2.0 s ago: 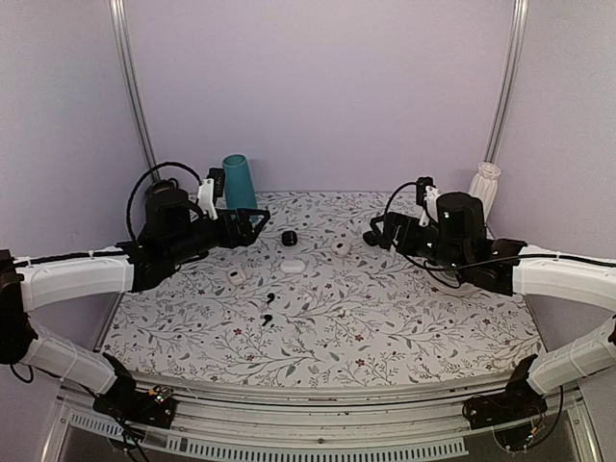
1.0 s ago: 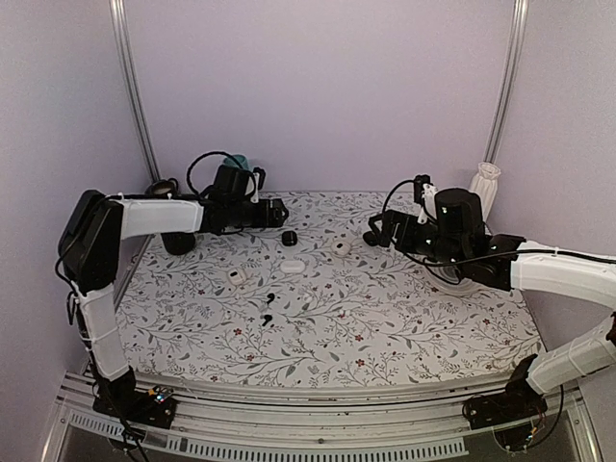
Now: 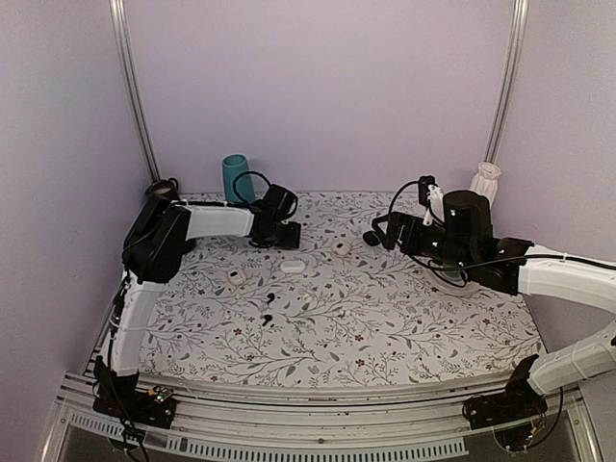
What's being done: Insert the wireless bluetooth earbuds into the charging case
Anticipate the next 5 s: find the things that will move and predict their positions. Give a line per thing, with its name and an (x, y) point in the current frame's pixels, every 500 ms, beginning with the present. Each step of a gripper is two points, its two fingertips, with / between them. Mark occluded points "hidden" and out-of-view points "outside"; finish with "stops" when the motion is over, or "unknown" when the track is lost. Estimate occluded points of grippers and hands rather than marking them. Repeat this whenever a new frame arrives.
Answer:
black charging case: (289, 238) (289, 238) (289, 238) (290, 238) (297, 230) (312, 219) (328, 222) (343, 225) (348, 228) (356, 221) (356, 219)
robot's left gripper: (277, 237)/(297, 239) (282, 238)/(295, 239) (281, 238)/(298, 239) (283, 238)/(297, 239) (288, 223)/(300, 226) (314, 225)/(324, 234) (325, 229)/(337, 242) (337, 226)/(348, 240) (342, 229)/(353, 244) (325, 226)/(345, 257) (315, 210)/(337, 242)
robot's right gripper: (374, 222)/(406, 228) (374, 222)/(406, 229) (373, 223)/(405, 229) (374, 226)/(405, 232) (371, 226)/(402, 230) (348, 221)/(373, 228) (341, 224)/(358, 236) (341, 226)/(352, 236) (347, 228)/(351, 232) (358, 215)/(361, 220) (358, 211)/(361, 216)

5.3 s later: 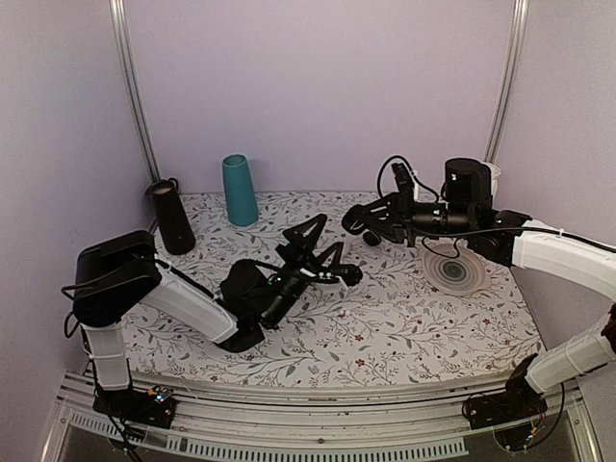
black charging case: (354, 219) (353, 225) (352, 228) (352, 229) (347, 215) (361, 244) (338, 236) (327, 226) (326, 227) (324, 228) (330, 238)
robot's left gripper: (325, 217)/(340, 242) (336, 223)/(343, 237) (344, 229)/(347, 236) (346, 232)/(347, 235) (338, 217)/(341, 223) (350, 247)/(353, 255) (329, 238)/(332, 244) (320, 229)/(325, 233) (313, 221)/(319, 227) (315, 228)/(320, 234) (325, 239)/(328, 245)
robot's right gripper: (357, 215)/(359, 220) (354, 220)/(357, 225) (352, 224)/(355, 229) (352, 226)/(354, 231) (355, 206)/(365, 224) (379, 185)/(391, 196) (383, 198)/(393, 194) (370, 206)/(377, 212) (348, 204)/(356, 218) (328, 216)/(337, 231) (323, 228)/(329, 236)

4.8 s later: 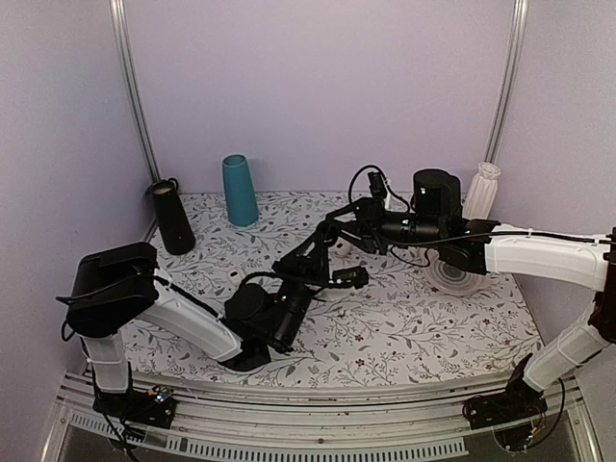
black charging case: (327, 233) (331, 237) (334, 232) (340, 223) (344, 213) (344, 205) (322, 215) (317, 212) (312, 219) (306, 216) (293, 209)
robot's left gripper: (320, 235)/(324, 241) (325, 239)/(328, 244) (323, 236)/(326, 241) (311, 221)/(329, 246) (319, 225)/(339, 259) (303, 223)/(305, 235) (311, 233)/(308, 236) (309, 228)/(307, 229) (308, 222)/(307, 224) (306, 222)/(305, 223) (291, 216)/(290, 216)
robot's right gripper: (327, 219)/(334, 230) (321, 226)/(329, 237) (326, 227)/(329, 232) (330, 220)/(334, 225) (354, 205)/(359, 209) (339, 196)/(342, 198) (315, 210)/(318, 210) (309, 206)/(311, 205) (303, 215)/(305, 214) (300, 213)/(303, 212) (308, 207)/(320, 206)

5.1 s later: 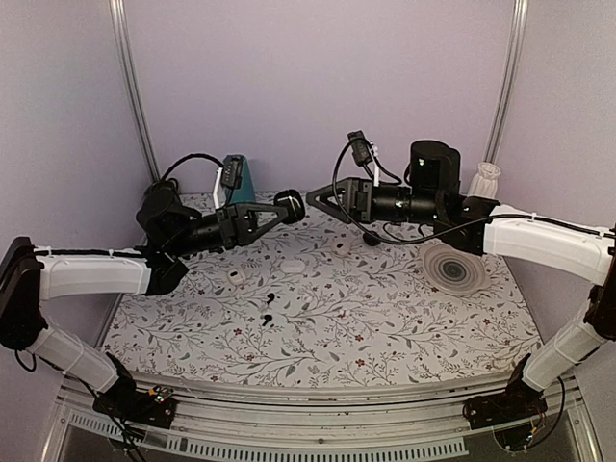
black charging case: (290, 207) (284, 203) (281, 201) (279, 202) (278, 202) (277, 202) (277, 201) (280, 209) (288, 235) (288, 239) (286, 243)
robot's left gripper: (287, 210)/(286, 211) (283, 207)/(282, 207) (278, 208)/(277, 208) (275, 208)/(273, 208) (274, 207)/(272, 207) (274, 207)/(272, 207) (277, 209)/(272, 211) (270, 205)/(270, 219) (271, 229)/(268, 245) (281, 244)/(277, 258) (281, 244)/(279, 254)
robot's right gripper: (307, 200)/(319, 200) (293, 208)/(306, 208) (301, 205)/(317, 208) (303, 201)/(315, 204) (295, 209)/(300, 211) (288, 205)/(290, 206) (288, 210)/(289, 210) (294, 207)/(295, 206) (298, 229)/(299, 227) (297, 230)/(298, 227) (294, 237)/(295, 234)

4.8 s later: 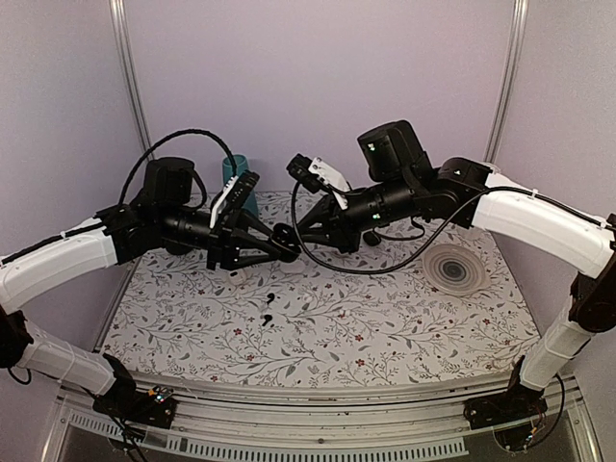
black charging case: (286, 243) (286, 242) (285, 241) (284, 239) (284, 238) (283, 236) (283, 234) (283, 232) (284, 232) (279, 244) (266, 233)
robot's left gripper: (281, 243)/(278, 256) (282, 245)/(279, 256) (283, 245)/(279, 259) (284, 245)/(281, 258) (284, 245)/(281, 257) (284, 248)/(282, 255) (283, 246)/(281, 257) (279, 236)/(277, 249) (278, 239)/(278, 244) (271, 251)/(270, 257) (259, 239)/(260, 244)
robot's right gripper: (293, 237)/(294, 234) (294, 237)/(295, 234) (294, 237)/(295, 234) (293, 236)/(294, 233) (293, 232)/(294, 229) (294, 232)/(295, 229) (293, 228)/(294, 225) (293, 226)/(294, 223) (293, 226)/(294, 223) (295, 232)/(304, 215) (304, 216)/(318, 204)

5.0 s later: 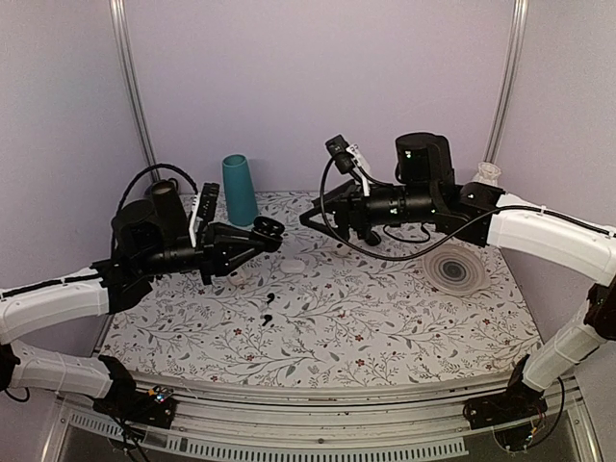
black charging case: (268, 234) (237, 215) (208, 202) (201, 203) (200, 206) (202, 208) stops
robot's left gripper: (261, 240)/(261, 245) (233, 222)/(234, 225) (204, 208)/(206, 210) (197, 211)/(199, 213) (197, 213)/(199, 215) (199, 215)/(201, 217) stops
robot's right gripper: (302, 219)/(315, 206) (313, 221)/(333, 221) (269, 282)/(288, 283) (261, 306)/(277, 305) (257, 315)/(271, 311) (262, 321)/(275, 316) (256, 325)/(269, 320) (259, 322)/(274, 316) (251, 315)/(262, 310) (256, 316)/(269, 311) (255, 317)/(269, 311)

